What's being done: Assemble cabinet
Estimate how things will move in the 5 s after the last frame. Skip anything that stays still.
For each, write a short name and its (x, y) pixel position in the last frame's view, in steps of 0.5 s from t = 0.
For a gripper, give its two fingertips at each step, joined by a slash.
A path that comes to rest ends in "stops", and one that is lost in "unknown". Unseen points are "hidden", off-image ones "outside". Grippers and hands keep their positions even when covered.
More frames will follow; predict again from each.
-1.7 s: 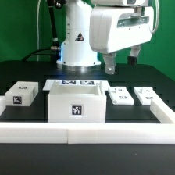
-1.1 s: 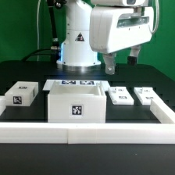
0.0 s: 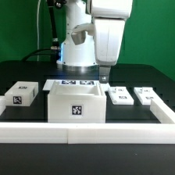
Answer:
white cabinet body: (77, 102) (77, 102) (77, 102) (77, 102) (77, 102) (77, 102) (77, 101) (77, 101) (91, 104) (117, 110) (131, 113)
gripper: (104, 80)/(103, 70) (103, 83)/(98, 71) (94, 84)/(90, 72) (90, 86)/(87, 75) (88, 94)/(86, 81) (89, 92)/(87, 83) (88, 88)/(88, 87) (88, 87)/(88, 87) (97, 88)/(97, 88) (125, 94)/(125, 94) (137, 96)/(137, 96)

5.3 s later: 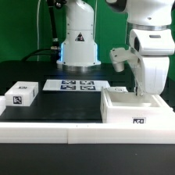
white cabinet door: hidden (148, 96) (148, 96) (148, 96) (148, 96) (148, 96) (148, 96) (148, 96) (148, 96) (148, 96) (147, 92)
gripper: (140, 96)/(140, 95) (142, 96)/(141, 94) (144, 101)/(139, 90) (143, 100)/(137, 86) (142, 87)/(136, 76) (143, 87)/(138, 76) (150, 91)/(144, 82) (150, 98)/(144, 88) (149, 97)/(145, 90) (146, 94)/(146, 93) (146, 93)/(146, 93)

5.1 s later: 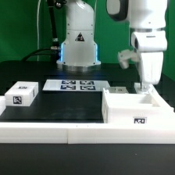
white cabinet door: (146, 91) (141, 88) (136, 85) (137, 84) (138, 84) (139, 86) (141, 90) (142, 92) (145, 97) (147, 101) (148, 102)
gripper: (145, 91)/(145, 90) (133, 81)/(133, 80) (131, 81)/(131, 80) (134, 80)/(133, 79) (135, 80)/(135, 79) (136, 81)/(136, 80) (137, 87)/(137, 86) (138, 87)/(137, 87) (141, 93)/(140, 92) (143, 97)/(142, 96) (143, 97)/(142, 95)

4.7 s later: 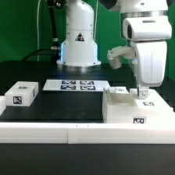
gripper: (143, 96)/(142, 95) (145, 100)/(140, 93) (146, 101)/(139, 90) (139, 84)/(134, 76) (137, 84)/(133, 76) (128, 84)/(125, 77) (126, 85)/(124, 78) (123, 93)/(122, 85) (122, 94)/(121, 87) (121, 94)/(120, 91) (121, 93)/(121, 92)

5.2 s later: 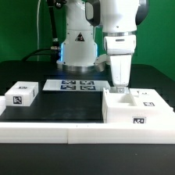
white cabinet door: (148, 102) (148, 102) (148, 102) (148, 102) (149, 102) (150, 102) (151, 102) stops
white cabinet door: (120, 95) (116, 84) (116, 83) (116, 83) (117, 84) (117, 86) (118, 87) (118, 88) (120, 92) (123, 97) (126, 101)
gripper: (121, 92)/(121, 91) (118, 81)/(118, 80) (115, 80)/(115, 79) (118, 79)/(118, 78) (118, 80)/(118, 80) (118, 82)/(118, 81) (119, 83)/(118, 82) (118, 84)/(118, 83) (120, 87)/(119, 87) (122, 93)/(122, 92) (125, 96)/(124, 95)

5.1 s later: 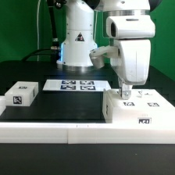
gripper: (125, 97)/(125, 96) (126, 98)/(123, 95) (128, 102)/(121, 92) (120, 86)/(118, 80) (114, 77)/(120, 73) (108, 77)/(128, 73) (105, 81)/(138, 77) (109, 83)/(144, 80) (112, 92)/(145, 92) (110, 93)/(143, 92) (108, 103)/(140, 103)

